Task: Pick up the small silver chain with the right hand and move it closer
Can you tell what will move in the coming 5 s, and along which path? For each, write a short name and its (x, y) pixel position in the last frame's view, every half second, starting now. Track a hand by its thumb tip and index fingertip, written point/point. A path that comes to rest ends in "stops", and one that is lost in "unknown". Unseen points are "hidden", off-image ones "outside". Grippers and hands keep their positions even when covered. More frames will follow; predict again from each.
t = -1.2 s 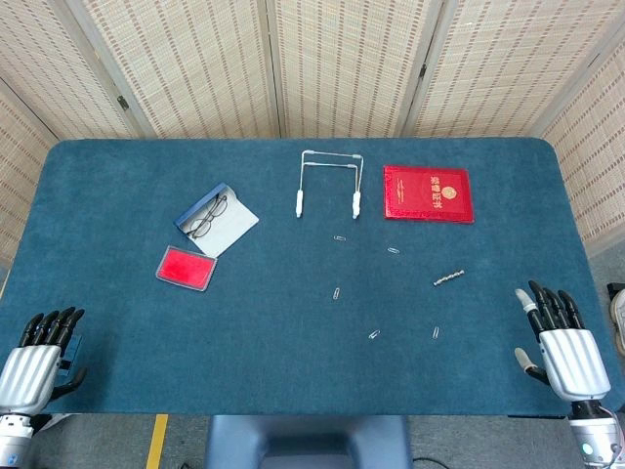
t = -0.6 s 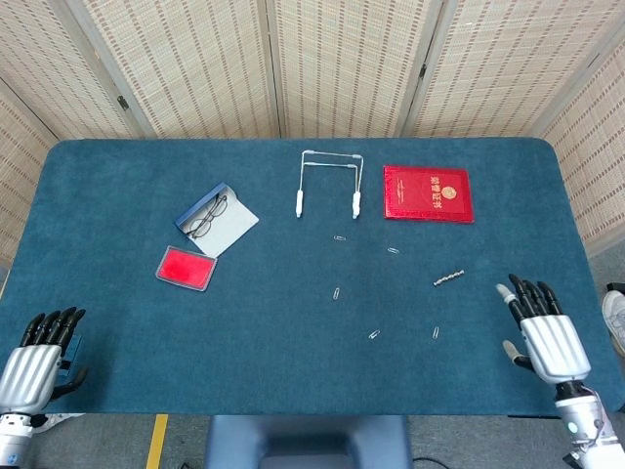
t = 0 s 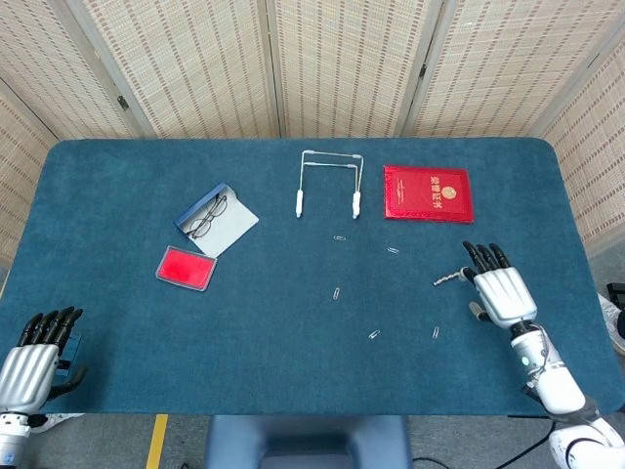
small silver chain: (448, 278) (448, 278) (448, 278) (448, 278) (448, 278) (448, 278) (447, 274) (446, 267) (431, 255) (414, 249) (408, 246)
right robot hand: (472, 304)/(463, 271) (457, 295)/(449, 268) (447, 294)/(439, 271) (441, 286)/(435, 267) (437, 281)/(434, 269) (436, 280)/(434, 269) (435, 278)/(432, 266) (434, 271)/(430, 258) (420, 260)/(416, 247) (405, 253)/(401, 240) (401, 250)/(397, 237)

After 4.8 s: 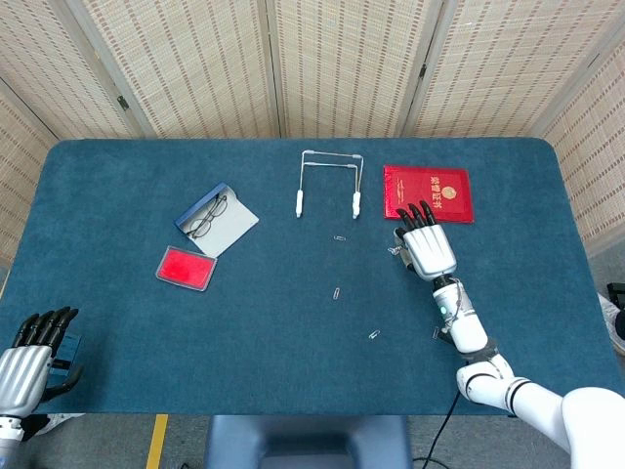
small silver chain: (408, 246) (408, 245) (412, 261) (428, 295) (444, 324) (452, 329) (471, 319) (522, 321) (510, 324) (497, 313) (498, 314)
silver paper clip: (393, 251) (393, 250) (395, 264) (411, 297) (426, 325) (434, 330) (451, 316) (504, 318) (495, 327) stops
silver paper clip: (436, 332) (436, 332) (436, 332) (436, 332) (436, 332) (440, 329) (458, 316) (512, 319) (501, 327) (497, 330) (497, 331)
right robot hand: (401, 251)/(396, 237) (401, 249)/(397, 235) (408, 266)/(403, 252) (427, 300)/(422, 287) (444, 329)/(441, 316) (452, 334)/(449, 321) (473, 323)/(471, 310) (524, 325)/(524, 313) (519, 329)/(515, 311) (517, 336)/(517, 284) (515, 345)/(513, 291)

